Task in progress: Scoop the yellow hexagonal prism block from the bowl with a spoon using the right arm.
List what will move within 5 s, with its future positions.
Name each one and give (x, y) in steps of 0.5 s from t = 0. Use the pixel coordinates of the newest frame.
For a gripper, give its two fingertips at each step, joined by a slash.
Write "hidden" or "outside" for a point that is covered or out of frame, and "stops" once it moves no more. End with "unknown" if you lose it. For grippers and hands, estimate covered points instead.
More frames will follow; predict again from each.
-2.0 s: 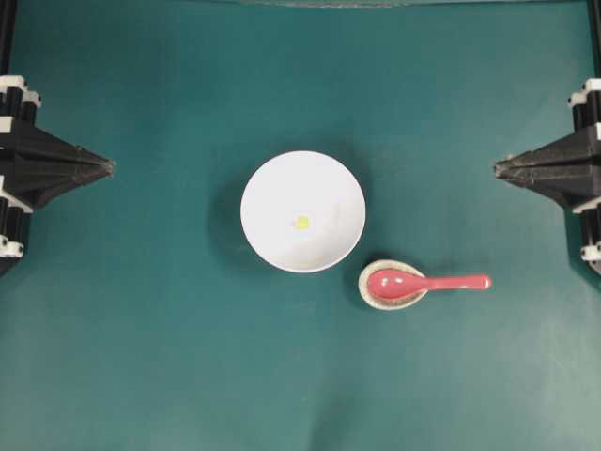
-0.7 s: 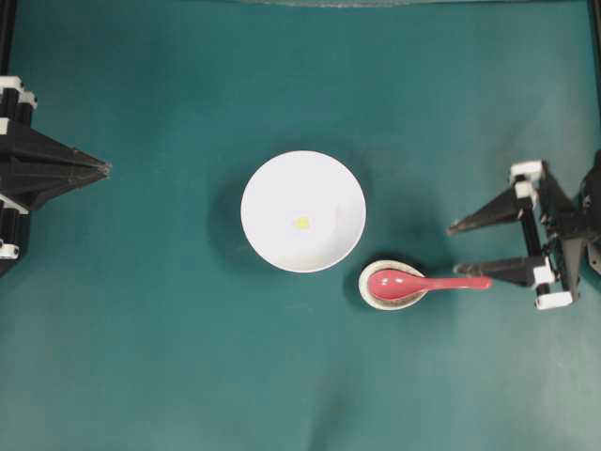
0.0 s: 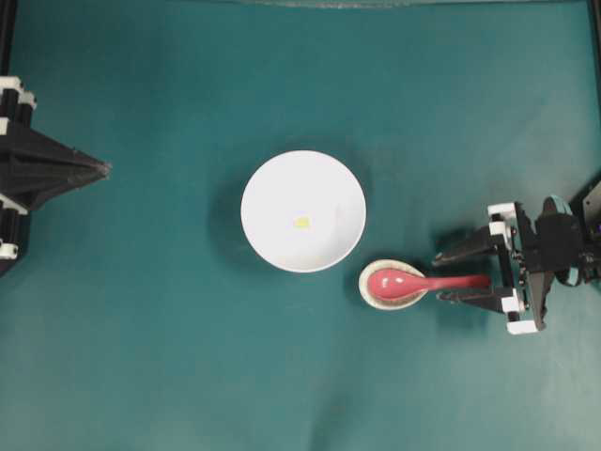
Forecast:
red spoon: (424, 283) (423, 284) (419, 286) (413, 283) (396, 243) (364, 218) (351, 210) (347, 210) (326, 209) (306, 209) (296, 208)
yellow hexagonal block: (301, 223) (301, 223) (301, 223) (301, 223) (303, 223) (303, 223) (303, 223) (303, 223) hidden hidden (316, 225)
right gripper: (433, 260)/(437, 297) (434, 267)/(437, 298) (429, 275)/(432, 294) (424, 270)/(429, 288) (412, 230)/(414, 248) (382, 204)/(381, 219) (361, 197)/(360, 212) (356, 197)/(355, 212) (337, 198)/(336, 213) (319, 198)/(317, 214) (309, 196)/(307, 212)

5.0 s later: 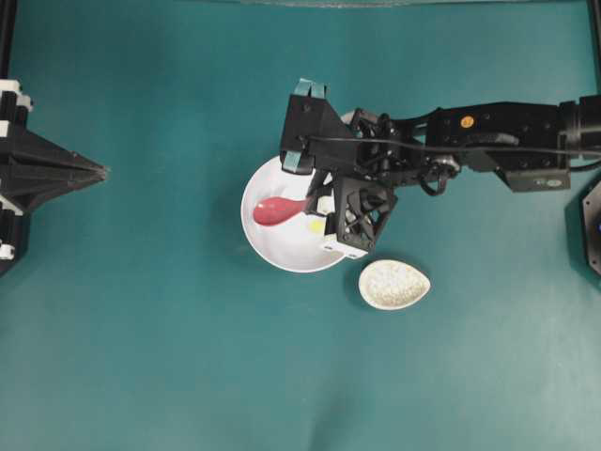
red spoon: (294, 208) (327, 206) (355, 206) (366, 211) (358, 213) (340, 213) (321, 213) (294, 207) (289, 207) (294, 204) (291, 199)
yellow hexagonal block: (316, 225) (307, 221) (300, 218) (300, 218) (298, 218) (294, 217) (288, 216) (262, 207) (259, 208) (257, 203) (253, 198)
right gripper: (307, 196)/(305, 212) (345, 194)/(343, 210) (376, 194)/(374, 209) (380, 200)/(379, 214) (370, 202)/(367, 217) (350, 203)/(347, 217) (329, 202)/(326, 217) (305, 197)/(302, 211) (297, 197)/(294, 210) (303, 194)/(300, 207) (303, 190)/(300, 203)

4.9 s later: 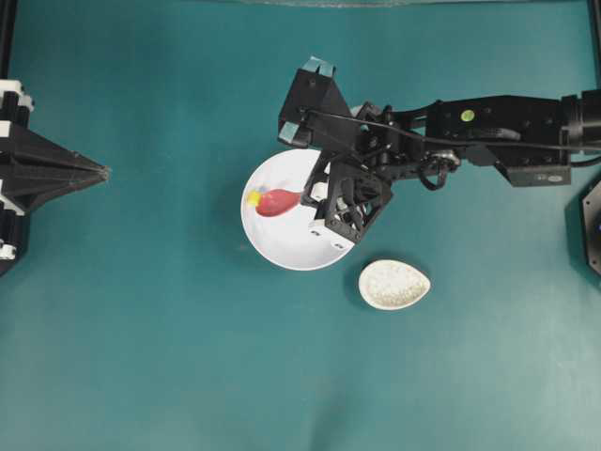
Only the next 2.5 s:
red spoon: (292, 199) (290, 199) (294, 201) (299, 198) (322, 178) (338, 163)
yellow hexagonal block: (254, 198) (253, 198) (255, 200) (252, 198) (274, 177) (292, 163)
right gripper: (303, 191)/(300, 204) (301, 189)/(298, 203) (307, 191)/(304, 205) (314, 188)/(312, 205) (337, 168)/(336, 187) (354, 154)/(354, 173)

